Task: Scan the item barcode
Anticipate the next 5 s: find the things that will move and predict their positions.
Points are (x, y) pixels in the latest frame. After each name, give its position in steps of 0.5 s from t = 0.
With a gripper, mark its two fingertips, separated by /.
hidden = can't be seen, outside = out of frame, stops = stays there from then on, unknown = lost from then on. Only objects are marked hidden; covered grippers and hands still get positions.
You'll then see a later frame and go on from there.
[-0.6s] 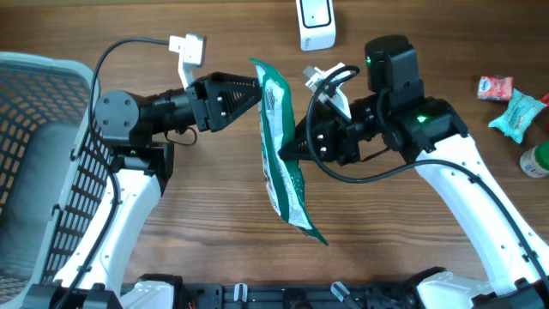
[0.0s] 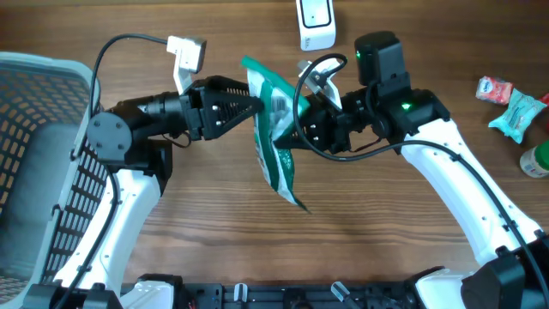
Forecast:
green and white pouch: (274, 129) (269, 119) (264, 108) (284, 72) (333, 29) (362, 38) (394, 54) (435, 65) (476, 77) (501, 83) (501, 83)
robot's left gripper: (263, 95)/(260, 106) (248, 95)/(248, 95) (240, 77)/(240, 76) (241, 85)/(239, 63) (216, 116)/(235, 100) (176, 155)/(207, 137) (177, 173)/(208, 152) stops
robot's right gripper: (275, 142)/(275, 141) (297, 127)/(292, 113) (269, 156)/(277, 132) (286, 130)/(287, 130) (350, 48)/(350, 47) (366, 42)/(367, 41) (452, 83)/(453, 83) (483, 76)/(505, 104) (491, 54)/(514, 81) (400, 76)/(442, 66) (393, 112)/(435, 119)

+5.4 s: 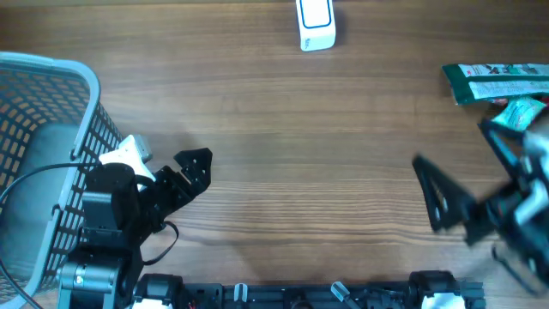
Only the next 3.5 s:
robot's left gripper: (177, 173)/(208, 152) (177, 173)/(208, 152) (177, 173)/(208, 152) (177, 173)/(208, 152) (175, 179)/(207, 158) (164, 157)/(208, 168) (157, 163)/(202, 166) (152, 163)/(197, 165)
robot's right gripper: (417, 155)/(480, 122) (428, 198)/(506, 164) (398, 158)/(450, 143) (402, 157)/(446, 157) stops

